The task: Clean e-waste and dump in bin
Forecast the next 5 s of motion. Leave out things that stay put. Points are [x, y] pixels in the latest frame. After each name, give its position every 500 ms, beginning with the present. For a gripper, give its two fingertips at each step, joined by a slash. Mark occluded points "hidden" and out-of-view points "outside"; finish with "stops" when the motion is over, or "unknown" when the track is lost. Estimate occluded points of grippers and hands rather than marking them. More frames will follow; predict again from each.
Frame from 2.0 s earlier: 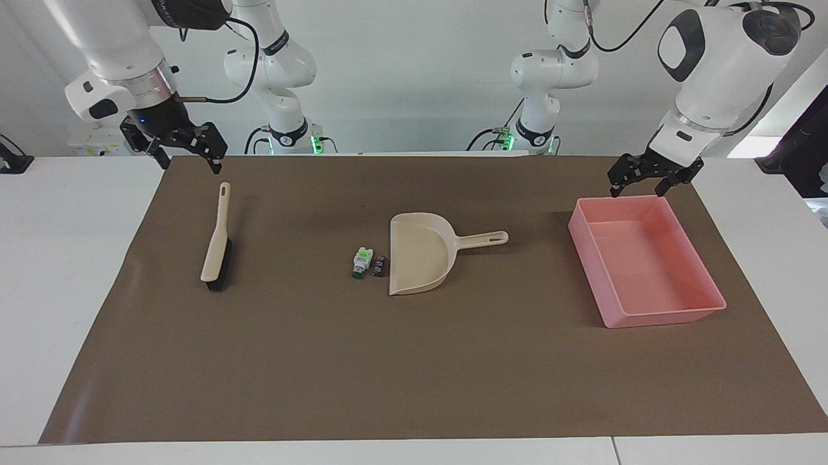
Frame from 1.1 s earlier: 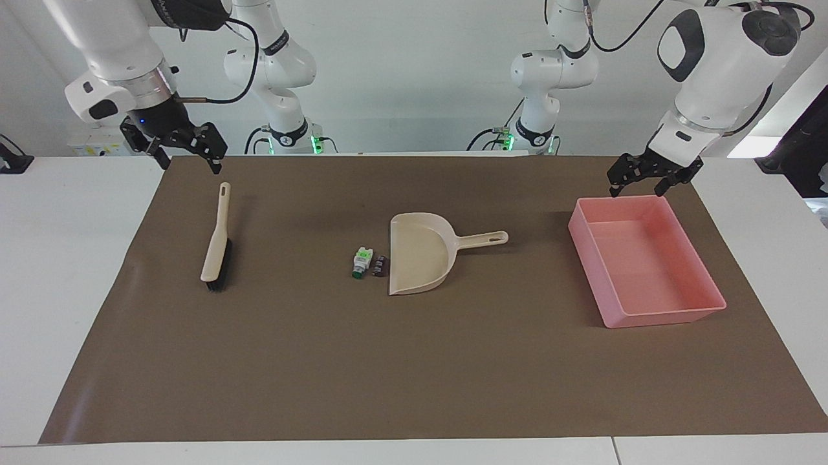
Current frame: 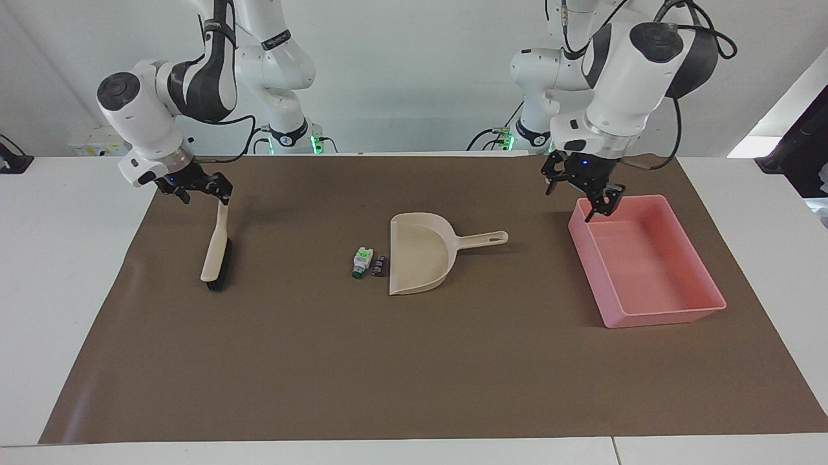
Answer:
beige hand brush with black bristles: [217, 243] [217, 243] [217, 243] [217, 243] [217, 243] [216, 244] [219, 248] [270, 256] [309, 257] [326, 252] [352, 247]
robot's left gripper: [556, 194]/[593, 218] [504, 198]/[525, 227] [493, 205]/[510, 233] [478, 220]/[490, 248] [468, 224]/[478, 251] [463, 231]/[472, 257] [461, 235]/[469, 258] [471, 250]/[473, 260] [479, 242]/[481, 252] stops
robot's right gripper: [187, 201]/[224, 202] [204, 209]/[237, 210] [205, 211]/[236, 211] [210, 212]/[237, 212] [213, 213]/[235, 213] [218, 215]/[227, 214] [224, 217]/[233, 216] [261, 225]/[272, 223] [295, 225]/[305, 223] [316, 220]/[325, 219] [341, 217]/[350, 216]

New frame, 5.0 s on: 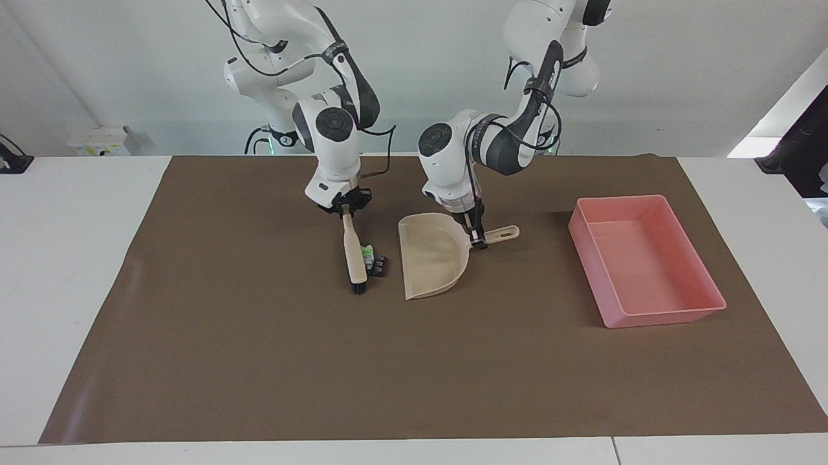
beige hand brush with black bristles: [353, 247] [407, 235] [419, 232] [394, 228] [312, 232] [236, 248] [220, 260] [217, 263] stops
beige dustpan: [441, 253] [441, 252] [444, 255] [446, 258] [450, 260] [457, 263] [467, 263] [489, 259] [533, 245] [596, 226] [659, 206]
green and white push-button switch: [367, 260] [440, 243] [453, 244] [455, 245] [459, 246] [467, 248] [477, 245] [498, 240] [542, 228] [601, 209] [661, 191]
dark cylindrical capacitor: [380, 266] [429, 278] [437, 279] [434, 271] [430, 260] [434, 258] [442, 256] [458, 246] [502, 235] [591, 236] [675, 230]
robot's left gripper: [481, 238]/[484, 248] [481, 237]/[484, 247] [480, 240]/[483, 250] [486, 241]/[489, 251] [487, 241]/[490, 251] [497, 242]/[502, 251] [506, 237]/[511, 248] [528, 233]/[534, 244] [577, 221]/[583, 232] [645, 201]/[653, 212] [715, 176]/[727, 185]
robot's right gripper: [343, 217]/[352, 216] [395, 202]/[403, 200] [408, 201]/[417, 198] [392, 196]/[401, 193] [297, 198]/[307, 197] [224, 214]/[234, 214] [219, 225]/[230, 225] [212, 228]/[223, 228] stops

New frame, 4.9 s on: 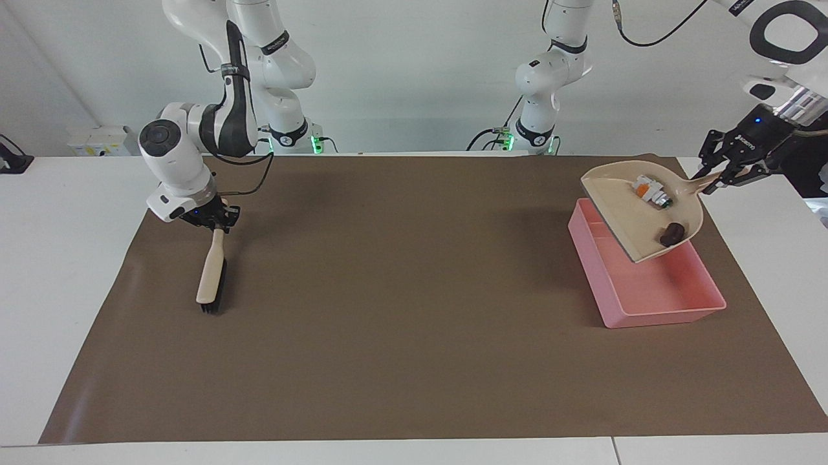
beige dustpan: [651, 207] [683, 203] [705, 201] [702, 203] [702, 205] [683, 210] [632, 219] [552, 236] [499, 246] [455, 246] [439, 246]
green and white push-button switch: [652, 192] [687, 187] [710, 184] [691, 194] [657, 215] [627, 244] [611, 258] stops
dark cylindrical capacitor: [673, 234] [681, 218] [666, 216] [603, 253] [605, 269] hidden hidden hidden hidden hidden hidden
robot's left gripper: [699, 181]/[710, 190] [752, 168]/[763, 177] [766, 167]/[775, 177] [763, 169]/[771, 180] [766, 169]/[774, 181] [761, 170]/[769, 182] [690, 188]/[697, 199] [597, 213]/[602, 224] [543, 228]/[547, 239] [489, 227]/[491, 238] [474, 235]/[475, 245]
robot's right gripper: [215, 231]/[225, 231] [216, 230]/[226, 230] [215, 230]/[227, 230] [196, 224]/[233, 224] [185, 209]/[228, 210] [155, 163]/[202, 170] [147, 172]/[193, 179] [142, 171]/[188, 179] [149, 172]/[196, 177] stops

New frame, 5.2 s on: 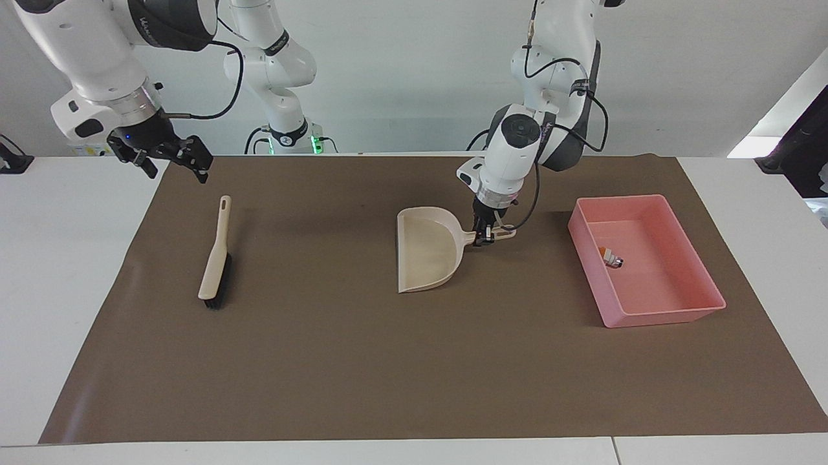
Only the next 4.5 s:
robot's left gripper: [476, 235]/[477, 245] [485, 232]/[487, 244] [517, 223]/[525, 244] [552, 213]/[572, 242] [554, 216]/[588, 236] [585, 216]/[624, 219] [632, 183]/[675, 183] [631, 171]/[674, 171] [635, 177]/[680, 177] [636, 179]/[681, 179]
robot's right gripper: [154, 174]/[201, 179] [155, 174]/[202, 179] [163, 178]/[210, 181] stops

